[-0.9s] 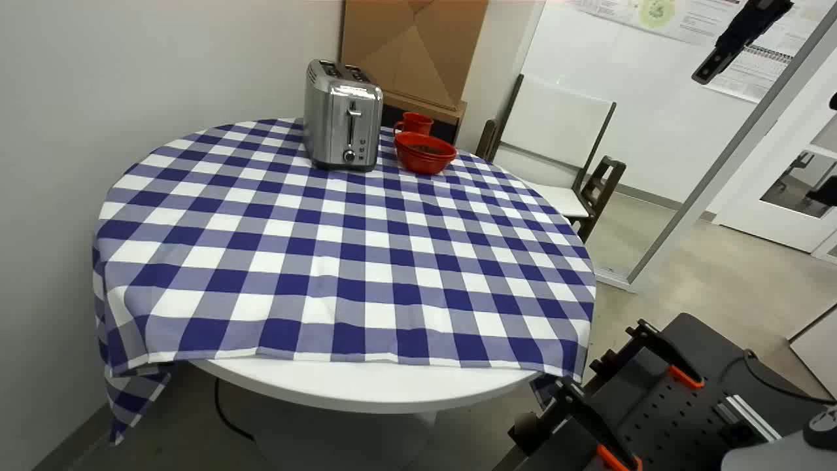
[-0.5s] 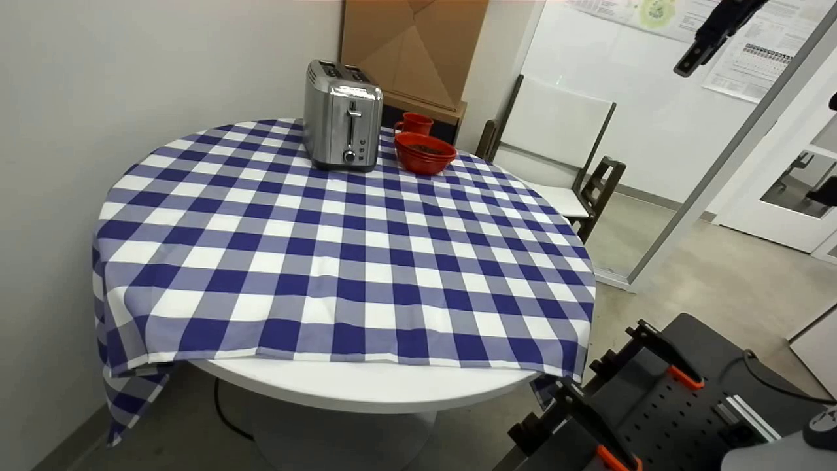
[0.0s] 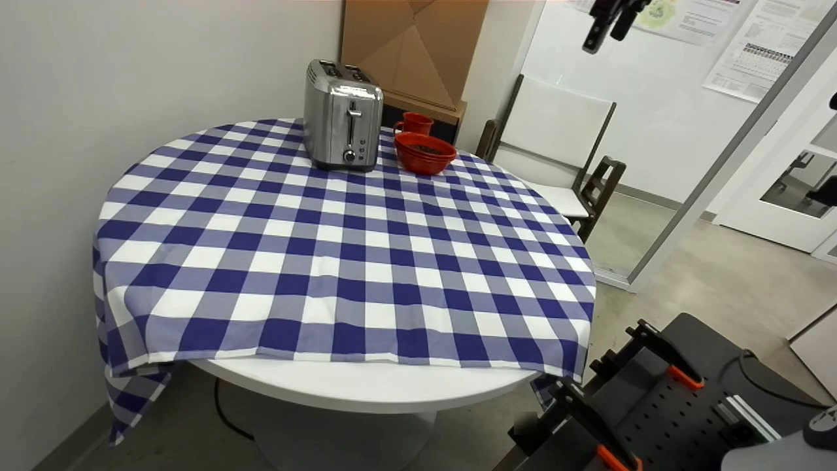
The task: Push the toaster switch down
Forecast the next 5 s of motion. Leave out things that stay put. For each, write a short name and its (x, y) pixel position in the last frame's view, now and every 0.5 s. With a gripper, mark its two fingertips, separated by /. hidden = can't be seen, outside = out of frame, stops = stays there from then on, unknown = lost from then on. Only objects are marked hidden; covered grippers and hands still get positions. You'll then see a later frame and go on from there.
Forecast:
black toaster lever: (353, 113) (353, 113) (353, 113) (353, 113) (353, 113) (353, 113) (352, 120) (351, 130) (354, 136) (358, 142) (361, 142)
gripper: (612, 38)/(586, 51) (527, 37)/(499, 49) (469, 45)/(447, 53) (419, 63)/(414, 64) (387, 86)/(386, 86) (366, 91)/(366, 91) (353, 101)/(353, 101) (346, 121)/(346, 121) (346, 138)/(346, 138) (354, 138)/(347, 139) (396, 123)/(372, 127)

